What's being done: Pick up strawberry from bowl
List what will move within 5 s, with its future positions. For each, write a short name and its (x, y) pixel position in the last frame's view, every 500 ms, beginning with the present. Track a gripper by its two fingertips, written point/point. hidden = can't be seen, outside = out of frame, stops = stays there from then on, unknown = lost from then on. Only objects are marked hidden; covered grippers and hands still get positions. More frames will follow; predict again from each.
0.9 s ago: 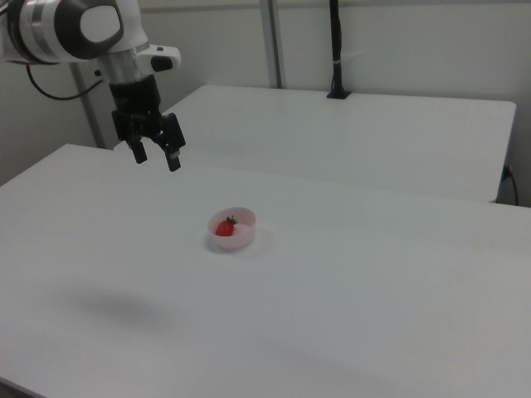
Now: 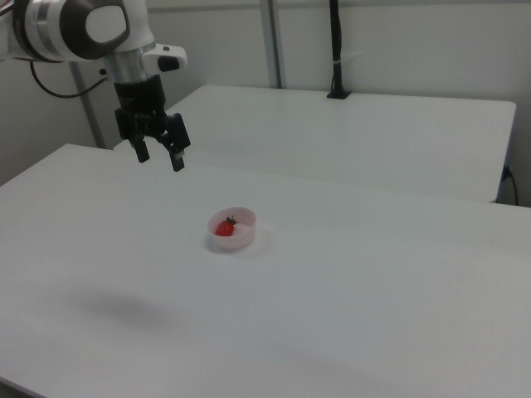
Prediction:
red strawberry: (225, 229) (225, 229) (225, 229) (225, 229) (225, 229) (225, 229) (226, 228) (228, 227) (232, 221) (244, 217) (272, 234)
gripper: (180, 169)/(148, 161) (181, 172)/(149, 162) (206, 188)/(176, 178) (229, 210)/(204, 200) (238, 220)/(215, 210) (242, 230)/(220, 222) (243, 237)/(222, 229) (240, 237)/(226, 232) (236, 223)/(223, 218) (264, 220)/(249, 216) (311, 248)/(294, 246)

